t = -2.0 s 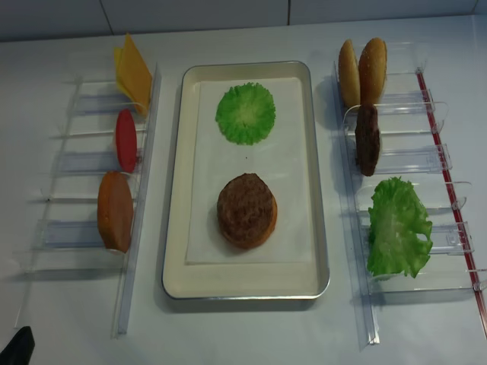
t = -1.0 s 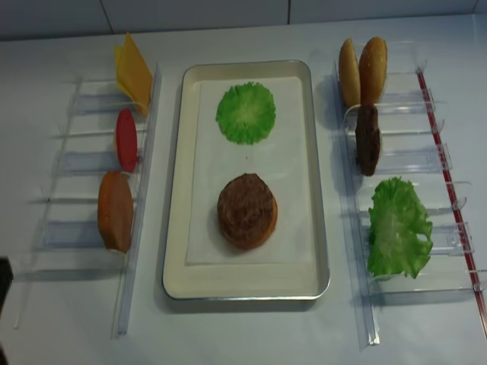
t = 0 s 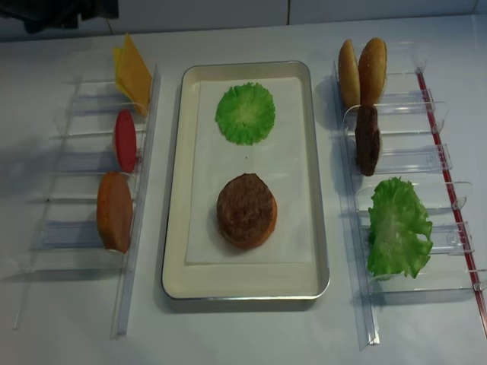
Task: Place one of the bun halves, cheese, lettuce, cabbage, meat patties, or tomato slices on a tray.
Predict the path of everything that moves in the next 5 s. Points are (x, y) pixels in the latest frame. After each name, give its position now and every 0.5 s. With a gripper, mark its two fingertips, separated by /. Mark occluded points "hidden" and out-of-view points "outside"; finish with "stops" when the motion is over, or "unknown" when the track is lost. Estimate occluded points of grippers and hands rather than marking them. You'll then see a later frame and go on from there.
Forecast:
orange-yellow cheese slice: (135, 74) (135, 74) (135, 75) (135, 75) (136, 75) (138, 75) (135, 67) (130, 48) (162, 92) (223, 149) (233, 176)
black robot gripper: (116, 15)/(76, 24) (133, 28)/(97, 36) (148, 40)/(115, 48) (151, 48)/(120, 55) (151, 56)/(126, 58) (139, 58)/(136, 54) (133, 49)/(131, 44) (128, 26)/(125, 21) (158, 72)/(155, 65) (216, 135)/(213, 127) (226, 161)/(223, 154)

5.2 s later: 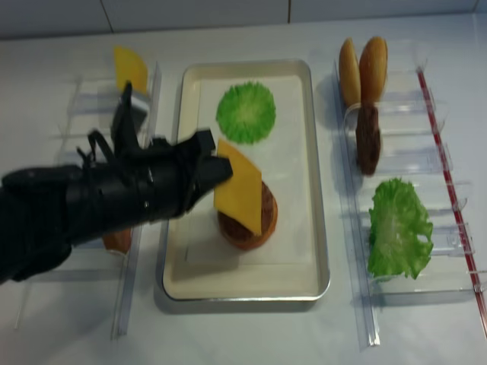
orange-yellow cheese slice: (237, 186) (246, 194) (253, 199) (251, 198) (249, 198) (248, 202) (241, 194) (242, 199) stops
black robot gripper: (231, 171)/(228, 164) (239, 178)/(236, 171) (245, 183)/(242, 176) (243, 183)/(240, 176) (240, 184)/(237, 177) (239, 190)/(237, 182) (231, 184)/(229, 177) (232, 188)/(230, 181) (232, 187)/(230, 179) (234, 185)/(232, 177) (237, 184)/(224, 171)

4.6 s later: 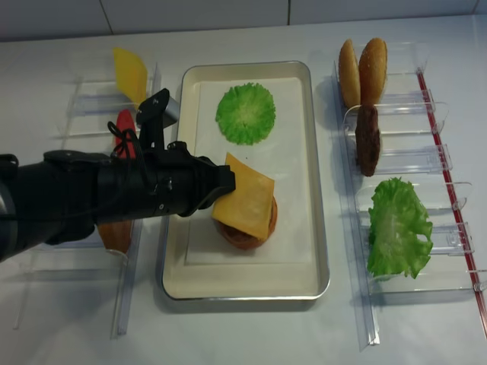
black robot gripper: (234, 185)/(232, 177) (238, 184)/(223, 170) (239, 183)/(213, 161) (230, 177)/(204, 146) (213, 135)/(186, 104) (169, 67)/(139, 39) (173, 57)/(138, 30) (178, 53)/(139, 27) (178, 54)/(138, 27) (177, 52)/(135, 27) (185, 76)/(145, 50)

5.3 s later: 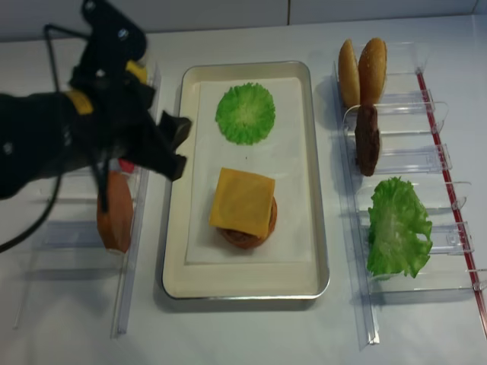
black robot gripper: (189, 122)/(154, 91) (125, 167)/(79, 138) (61, 267)/(17, 235) (25, 362)/(0, 334) (52, 360)/(4, 330) (48, 351)/(23, 336) (38, 340)/(33, 338) (20, 327)/(15, 326) stops

